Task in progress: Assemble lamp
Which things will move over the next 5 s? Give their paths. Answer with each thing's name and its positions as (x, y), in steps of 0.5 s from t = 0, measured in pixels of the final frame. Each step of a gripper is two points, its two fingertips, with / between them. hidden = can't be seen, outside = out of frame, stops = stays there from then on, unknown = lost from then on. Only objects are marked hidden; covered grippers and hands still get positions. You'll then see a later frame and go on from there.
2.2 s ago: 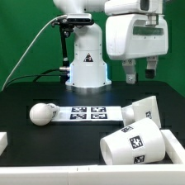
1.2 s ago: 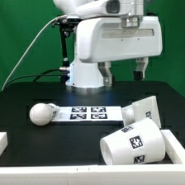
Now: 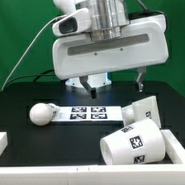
gripper: (96, 97)/(133, 91) (94, 101)/(129, 99) (88, 113)/(110, 116) (71, 128)/(88, 133) (67, 129)/(82, 137) (73, 140)/(86, 152) (77, 144)/(88, 157) (91, 144)/(103, 157) (95, 144)/(108, 157) (98, 145)/(107, 155) (103, 148)/(104, 149)

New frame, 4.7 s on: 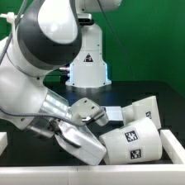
white lamp shade: (132, 142) (130, 143) (105, 133) (98, 127) (102, 95) (109, 99) (94, 89) (89, 88) (76, 86) (70, 97) (72, 107)
gripper: (100, 147)/(105, 153) (101, 148)/(102, 148) (74, 138)/(74, 139) (67, 124)/(68, 124) (72, 86)/(73, 86) (80, 87)/(81, 87) (64, 76)/(66, 75) (63, 78)/(65, 78) (64, 74)/(66, 75) (44, 75)/(46, 75) (59, 92)/(61, 93)

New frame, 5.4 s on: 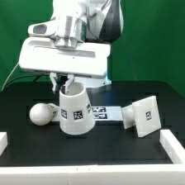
white lamp shade: (77, 110) (90, 114) (87, 116) (85, 119) stops
gripper: (60, 93)/(62, 93) (72, 98)/(74, 98) (66, 98)/(79, 100) (58, 97)/(87, 101) (53, 87)/(83, 89) (98, 87)/(129, 86) (108, 86)/(138, 87) (109, 86)/(135, 86) (112, 86)/(137, 84) (110, 93)/(133, 92) (123, 99)/(144, 98)

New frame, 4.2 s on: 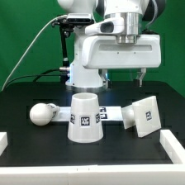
white square lamp base: (142, 116) (143, 117) (144, 117) (145, 117) (147, 117) (149, 118) (151, 118) (153, 119) (152, 120) (152, 120) (147, 121)
gripper: (110, 88)/(135, 87) (121, 99)/(143, 98) (124, 99)/(145, 98) (123, 106)/(144, 104) (122, 106)/(144, 104) (127, 107)/(149, 104) (132, 114)/(154, 110) (135, 120)/(158, 116) (139, 119)/(153, 117) (142, 119)/(151, 117) (138, 120)/(147, 118)

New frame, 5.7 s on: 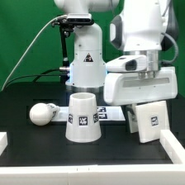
white square lamp base: (150, 121) (163, 113) (161, 113) (158, 113) (162, 110) (159, 110) (152, 109) (147, 112) (143, 114) stops
gripper: (139, 120)/(148, 119) (153, 113)/(161, 112) (150, 113)/(154, 112) (153, 113)/(150, 112) (161, 111)/(152, 111) (161, 111)/(150, 111) (159, 111)/(147, 111) (151, 108)/(139, 108) (157, 108)/(129, 108) (162, 98)/(132, 100) (173, 75)/(141, 80)

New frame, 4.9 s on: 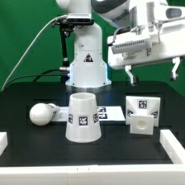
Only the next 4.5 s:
gripper: (171, 80)/(140, 84) (170, 70)/(143, 77) (174, 75)/(158, 83) (170, 82)/(177, 84) (163, 82)/(181, 84) (143, 92)/(174, 92) (139, 95)/(173, 95) (129, 99)/(160, 101) (116, 99)/(144, 102) (120, 95)/(151, 99)

